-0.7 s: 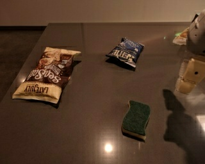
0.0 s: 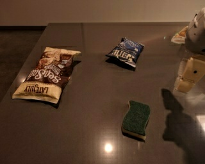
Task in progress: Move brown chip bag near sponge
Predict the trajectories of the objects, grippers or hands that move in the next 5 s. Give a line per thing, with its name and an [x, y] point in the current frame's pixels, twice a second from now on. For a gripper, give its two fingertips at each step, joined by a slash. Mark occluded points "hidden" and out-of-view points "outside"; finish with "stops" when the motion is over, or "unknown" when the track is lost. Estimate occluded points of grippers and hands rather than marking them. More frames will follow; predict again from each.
robot gripper: [172, 40]/[178, 92] [153, 33]/[159, 83] [131, 27]/[138, 74] [110, 27]/[119, 72] [92, 28]/[103, 71] [77, 31]/[89, 71] [64, 34]/[79, 72] [54, 39]/[69, 73] [53, 48]/[67, 75] [56, 56]/[67, 74] [59, 60]/[67, 70]

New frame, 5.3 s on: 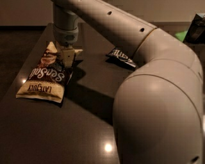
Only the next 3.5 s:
brown chip bag: [50, 74] [56, 70] [63, 70] [76, 73] [89, 77] [99, 81] [104, 84] [110, 87]
robot gripper: [64, 60]/[68, 67] [70, 57]/[73, 62] [78, 56]/[81, 60] [88, 57]/[91, 61] [98, 59]/[101, 63] [107, 60]/[111, 66] [111, 60]/[120, 71] [116, 60]/[129, 77]

